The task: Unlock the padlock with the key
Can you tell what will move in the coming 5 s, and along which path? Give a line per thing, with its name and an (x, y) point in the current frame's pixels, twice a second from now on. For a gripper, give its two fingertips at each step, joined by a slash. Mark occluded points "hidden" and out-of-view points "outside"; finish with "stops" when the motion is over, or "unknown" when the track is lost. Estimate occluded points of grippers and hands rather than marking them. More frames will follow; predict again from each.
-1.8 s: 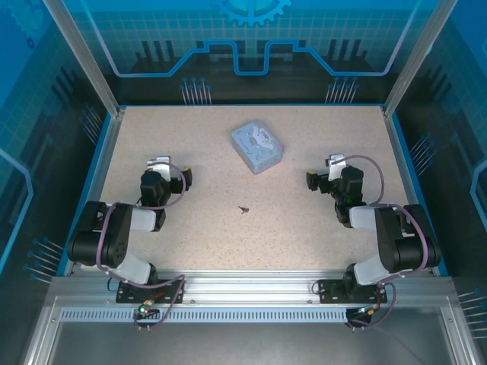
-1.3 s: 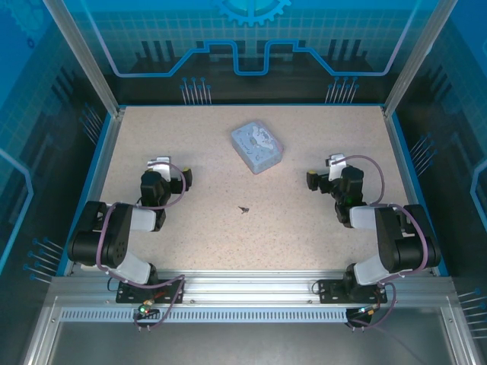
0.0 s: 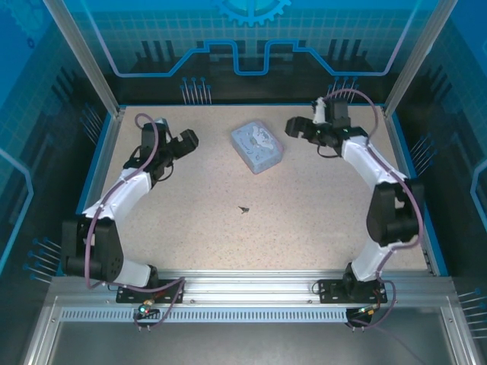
light blue tin box: (257, 148) (256, 148) (243, 152) (234, 157) (234, 157) (235, 167) (245, 173) (247, 175) (250, 175) (253, 174) (254, 173)
small padlock: hidden hidden hidden (250, 168) (250, 168) (243, 184) (243, 193) (246, 194) (249, 194) (252, 194) (254, 192)
robot's left gripper: (170, 150)/(192, 138) (191, 163)/(210, 149) (199, 150)/(217, 136) (193, 161)/(211, 146) (198, 177)/(216, 161) (206, 163)/(223, 147) (222, 160)/(240, 145) (217, 170)/(236, 156) (221, 176)/(241, 164) (227, 177)/(246, 164) (227, 179)/(245, 166)
robot's right gripper: (288, 129)/(307, 134) (270, 135)/(284, 144) (231, 174)/(246, 179) (260, 131)/(276, 139) (248, 135)/(262, 143) (246, 152)/(257, 160) (260, 167)/(275, 178) (275, 170)/(293, 181) (257, 191)/(275, 200) (253, 184)/(271, 195) (258, 176)/(274, 188)

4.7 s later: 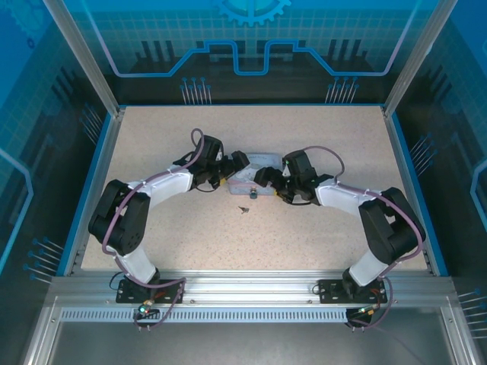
small keys on a ring: (243, 209) (243, 209) (243, 209) (243, 209) (243, 209) (243, 209) (245, 210) (249, 203) (258, 191) (266, 181) (268, 178)
robot's left gripper: (227, 178)/(246, 164) (225, 177)/(244, 164) (209, 185)/(227, 169) (188, 184)/(202, 164) (189, 187)/(202, 167) (189, 188)/(202, 167) (189, 188)/(202, 167) (193, 185)/(205, 165) (231, 171)/(241, 158) (261, 173)/(266, 167) (269, 173)/(272, 168)
robot's right gripper: (256, 180)/(273, 192) (260, 182)/(277, 192) (247, 199)/(258, 196) (236, 207)/(244, 203) (239, 212)/(246, 207) (239, 210)/(244, 207) (242, 211)/(242, 211) (247, 205)/(247, 205) (260, 185)/(260, 185) (267, 180)/(267, 181) (270, 179)/(270, 179)

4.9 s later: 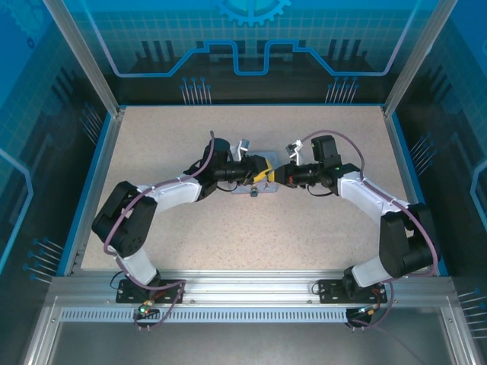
small keys on a ring: (268, 179) (269, 177) (270, 170) (271, 162) (272, 155) (269, 152) (267, 150) (267, 149) (265, 149) (265, 151) hidden
robot's left gripper: (268, 172)/(271, 168) (270, 172)/(272, 169) (271, 172)/(271, 172) (270, 170)/(270, 170) (271, 151)/(271, 151) (264, 145)/(264, 145) (263, 143)/(263, 143) (263, 142)/(263, 142) (263, 142)/(263, 142) (260, 147)/(264, 142) (248, 144)/(259, 133)
robot's right gripper: (270, 178)/(270, 178) (271, 177)/(271, 177) (272, 177)/(272, 177) (279, 167)/(292, 175) (294, 167)/(302, 176) (286, 150)/(289, 154) (270, 146)/(273, 150) (267, 148)/(269, 151) (267, 148)/(268, 148) (266, 150)/(266, 151) (265, 155)/(265, 155)

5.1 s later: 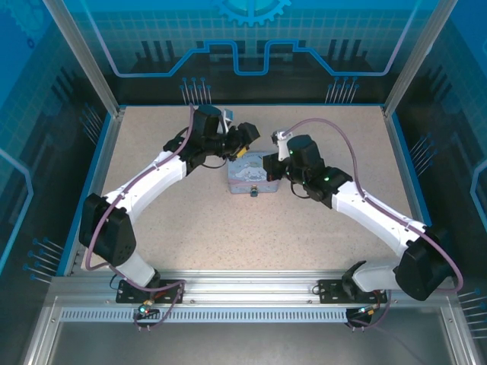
small keys on a ring: hidden hidden hidden hidden hidden hidden (253, 147) (255, 134) (259, 131) stops
robot's left gripper: (248, 148)/(259, 137) (250, 158)/(261, 146) (256, 164)/(265, 155) (259, 162)/(264, 156) (262, 159)/(264, 157) (262, 157)/(262, 156) (253, 142)/(253, 142) (252, 124)/(252, 124) (257, 123)/(257, 123) stops
robot's right gripper: (265, 158)/(265, 158) (266, 159)/(266, 159) (265, 158)/(265, 158) (264, 159)/(264, 159) (263, 160)/(263, 160) (269, 159)/(289, 153) (284, 148)/(301, 157) (278, 137)/(284, 148) (270, 124)/(272, 130) (263, 125)/(264, 129) (262, 127)/(262, 130)

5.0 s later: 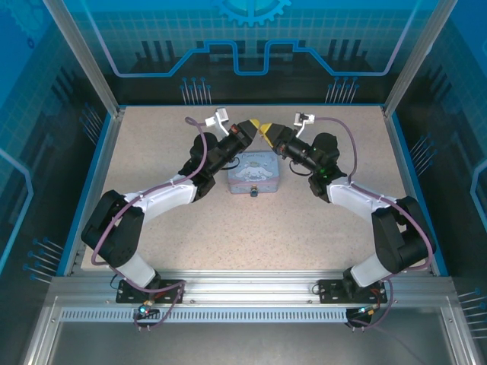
small keys on a ring: (260, 132) (259, 134) (259, 134) (259, 134) (265, 139) (269, 153) (269, 164) (268, 166) stops
robot's left gripper: (257, 123)/(258, 122) (258, 124)/(258, 124) (258, 124)/(258, 124) (258, 124)/(258, 124) (237, 127)/(244, 118) (225, 164)/(242, 157) (235, 197)/(253, 196) (242, 200)/(259, 204) (245, 195)/(264, 202) (254, 190)/(272, 195) (253, 188)/(270, 190)
robot's right gripper: (262, 127)/(262, 130) (261, 132)/(262, 135) (261, 134)/(261, 135) (261, 134)/(261, 134) (268, 141)/(268, 141) (272, 153)/(272, 153) (270, 163)/(270, 163) (270, 166)/(270, 166) stops

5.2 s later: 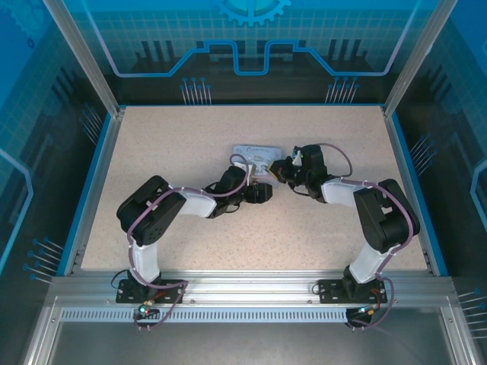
light blue tin box: (257, 167) (261, 165) (263, 164) (264, 163) (264, 161) (267, 159) (268, 159) stops
small padlock: (255, 184) (260, 182) (263, 182) (264, 180) (264, 178) (265, 177) (266, 175) (267, 175) stops
small keys on a ring: (267, 170) (267, 170) (267, 170) (267, 170) (268, 169) (269, 165) (270, 162) (272, 160) (275, 159) stops
robot's left gripper: (252, 188)/(270, 190) (260, 188)/(276, 190) (261, 186)/(277, 186) (255, 186)/(272, 188) (259, 182)/(276, 185) (264, 180)/(280, 182) (266, 180)/(280, 179) (266, 178)/(281, 177) (264, 179)/(280, 181) (268, 177)/(283, 178) (270, 176)/(284, 175)
robot's right gripper: (269, 168)/(269, 168) (269, 168)/(269, 168) (269, 169)/(269, 169) (268, 169)/(268, 169) (268, 168)/(268, 168) (269, 163)/(269, 163) (272, 162)/(273, 162) (277, 155)/(277, 155) stops

